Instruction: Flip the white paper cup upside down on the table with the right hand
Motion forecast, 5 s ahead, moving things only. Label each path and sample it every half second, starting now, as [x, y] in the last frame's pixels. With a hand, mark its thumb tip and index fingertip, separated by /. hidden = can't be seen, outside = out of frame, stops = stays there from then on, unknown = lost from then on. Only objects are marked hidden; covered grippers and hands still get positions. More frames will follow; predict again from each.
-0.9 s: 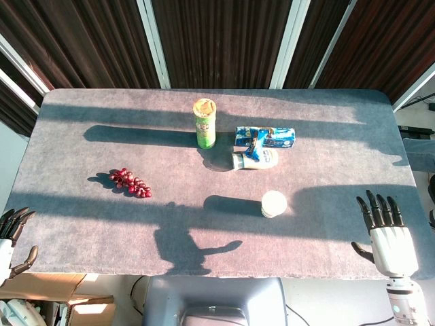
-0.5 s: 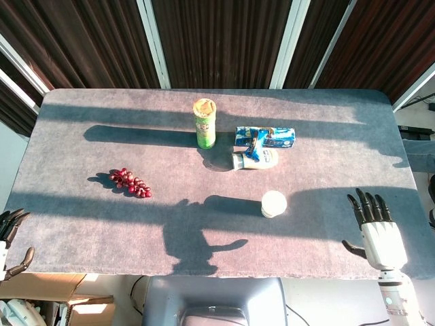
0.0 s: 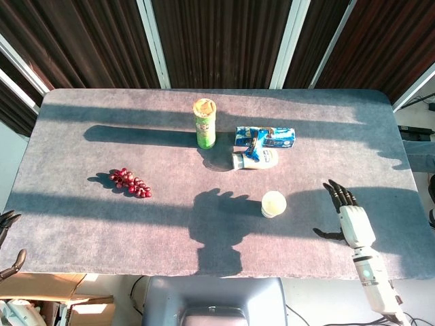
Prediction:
white paper cup: [273, 204] [273, 204] [273, 204] [274, 209] [274, 212] [279, 212] [280, 203] [279, 194] [279, 184] [279, 183] [275, 183]
left robot hand: [24, 250]/[20, 215] [21, 251]/[18, 216] [18, 253]/[16, 218] [15, 253]/[12, 219] [13, 254]/[9, 220] [17, 255]/[14, 221] [17, 255]/[14, 221] [19, 255]/[16, 221] [22, 255]/[20, 221] [19, 255]/[16, 222] [16, 256]/[13, 222]
right robot hand: [314, 230]/[324, 183] [290, 221]/[295, 180] [275, 221]/[278, 185] [268, 221]/[271, 194] [272, 224]/[268, 199] [281, 225]/[272, 198] [284, 223]/[274, 191] [294, 215]/[287, 179] [299, 201]/[297, 170] [288, 194]/[286, 170] [284, 193]/[281, 170]

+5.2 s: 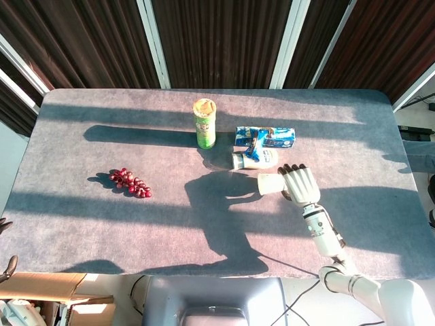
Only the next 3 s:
white paper cup: [274, 183] [265, 190] [268, 206] [266, 207] [263, 211] stops
right robot hand: [283, 192]/[279, 170] [286, 174]/[264, 176] [283, 204]/[264, 192] [282, 205]/[267, 190] [280, 205]/[269, 186] [290, 217]/[276, 183] [330, 236]/[324, 188]

